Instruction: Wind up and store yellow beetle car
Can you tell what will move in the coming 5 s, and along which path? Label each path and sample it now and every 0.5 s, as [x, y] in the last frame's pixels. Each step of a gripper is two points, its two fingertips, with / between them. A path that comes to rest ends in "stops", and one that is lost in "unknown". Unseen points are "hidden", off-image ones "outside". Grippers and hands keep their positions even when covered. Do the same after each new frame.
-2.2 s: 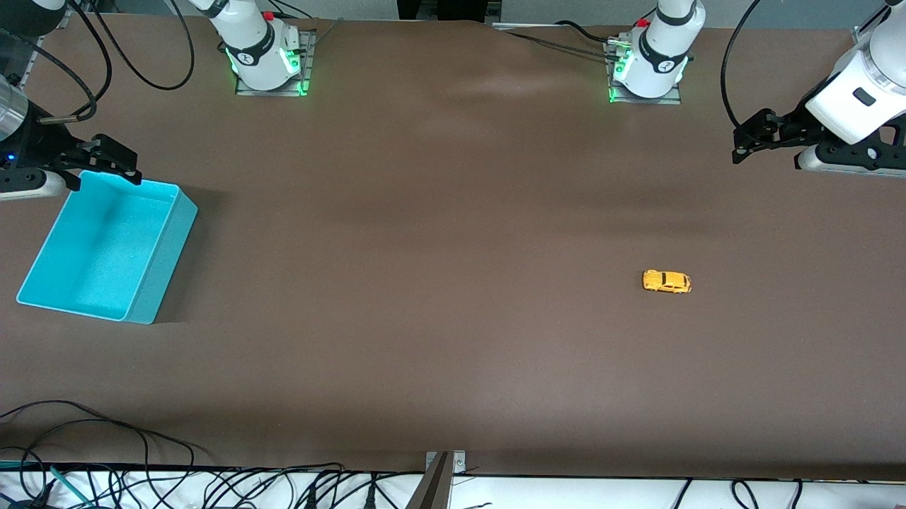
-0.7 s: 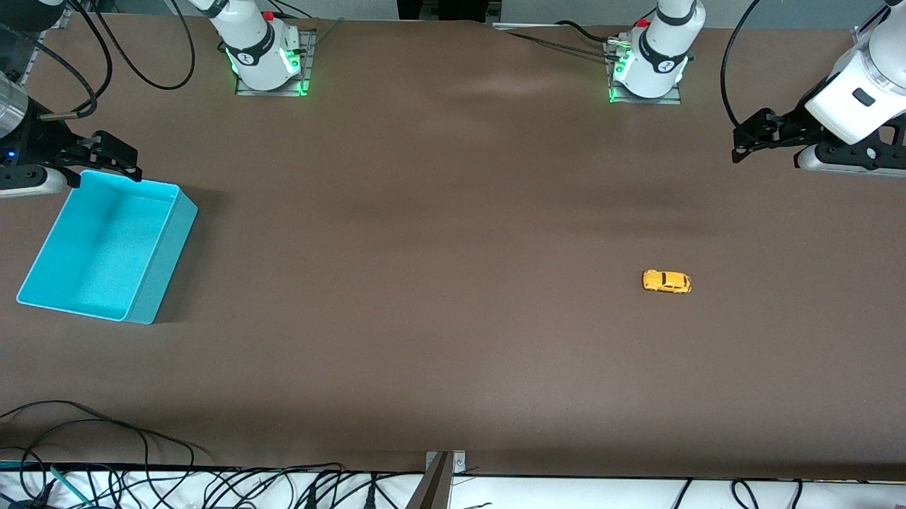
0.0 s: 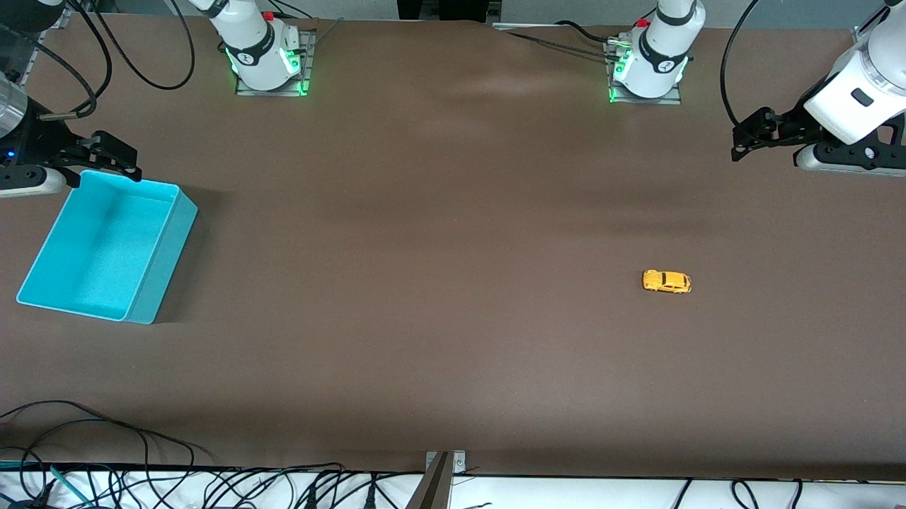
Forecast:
robot's left gripper: [736, 155]/[793, 159] [736, 155]/[793, 159] [737, 155]/[793, 159] [738, 154]/[795, 159] [738, 154]/[795, 159] [738, 154]/[795, 158] [738, 153]/[795, 158] [729, 154]/[784, 160] [722, 178]/[772, 200] [710, 210]/[748, 242] [692, 227]/[717, 264]

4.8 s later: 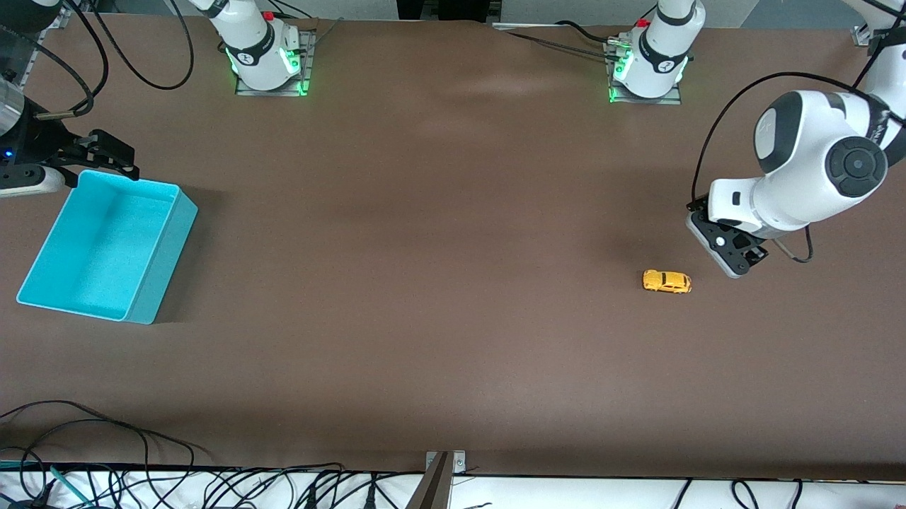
yellow toy beetle car: [667, 281] [667, 281] [667, 281] [667, 281] [665, 279] [665, 277] [674, 277] [698, 277] [724, 277] [744, 277] [708, 274]
robot's left gripper: [693, 223]/[722, 258] [691, 240]/[707, 279] [678, 255]/[684, 292] [670, 257]/[673, 292] [669, 262]/[671, 287] [668, 267]/[669, 284] [676, 267]/[677, 284] [716, 268]/[717, 285] [738, 269]/[740, 286] [752, 270]/[753, 286] [755, 270]/[756, 287]

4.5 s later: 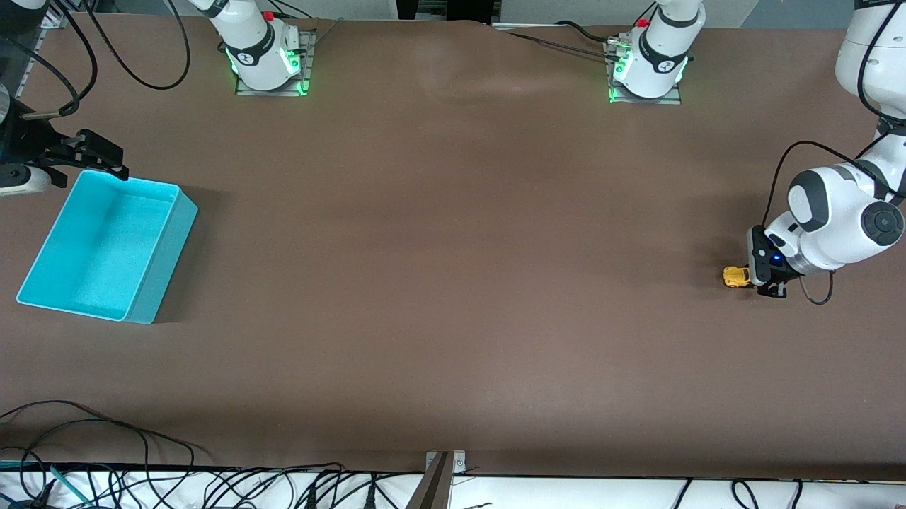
yellow toy beetle car: [747, 277] [711, 275] [674, 272] [618, 268] [402, 254] [222, 241] stops
robot's left gripper: [751, 270]/[753, 286] [754, 270]/[756, 287] [755, 263]/[758, 289] [798, 248]/[800, 288] [824, 240]/[834, 283] [832, 228]/[848, 272] [816, 223]/[833, 266] [777, 190]/[805, 233] [743, 163]/[784, 201] [732, 190]/[791, 214] [740, 172]/[797, 181]
robot's right gripper: [68, 182]/[124, 175] [68, 182]/[123, 175] [68, 182]/[123, 175] [68, 182]/[123, 175] [68, 182]/[123, 175] [68, 182]/[123, 175] [75, 189]/[130, 181] [85, 196]/[139, 188] [135, 227]/[182, 214] [154, 246]/[193, 223] [182, 261]/[211, 230]

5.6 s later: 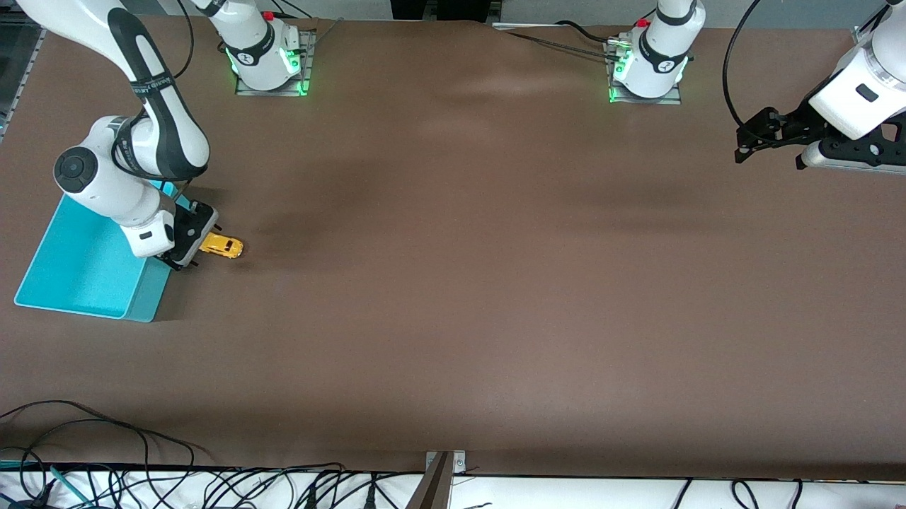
yellow toy beetle car: [219, 245] [219, 245] [219, 246] [216, 249] [210, 249] [202, 243] [189, 235] [161, 218] [133, 200] [110, 193] [101, 209]
robot's right gripper: [195, 262]/[216, 230] [204, 265]/[222, 232] [212, 268]/[229, 236] [216, 263]/[224, 245] [215, 262]/[221, 248] [210, 261]/[217, 247] [192, 244]/[199, 229] [171, 213]/[177, 196] [135, 200]/[139, 184] [112, 201]/[113, 185] [108, 217]/[108, 203]

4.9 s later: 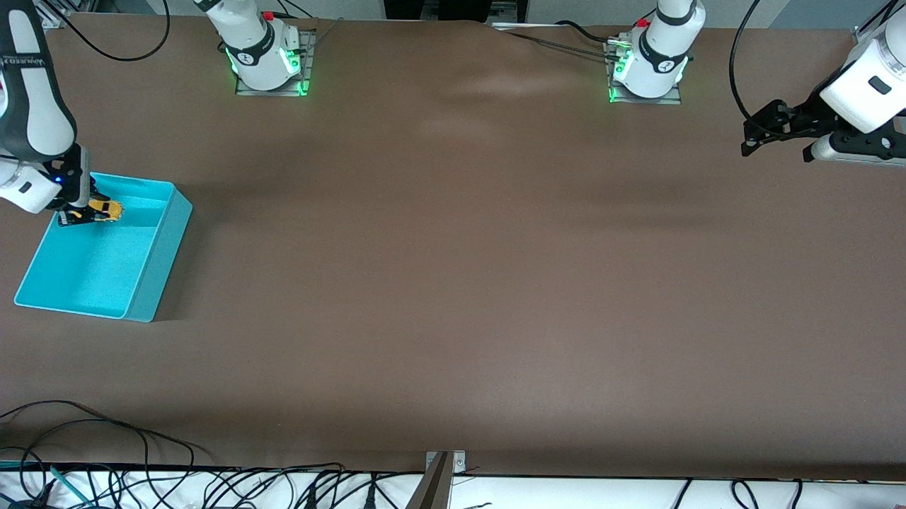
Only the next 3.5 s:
yellow toy beetle car: [99, 208] [110, 214] [119, 219] stops
robot's right gripper: [107, 216]/[107, 201] [116, 221]/[116, 206] [133, 226]/[133, 212] [127, 233]/[129, 209] [107, 239]/[115, 203] [105, 229]/[127, 191] [111, 212]/[148, 180] [118, 196]/[168, 179]

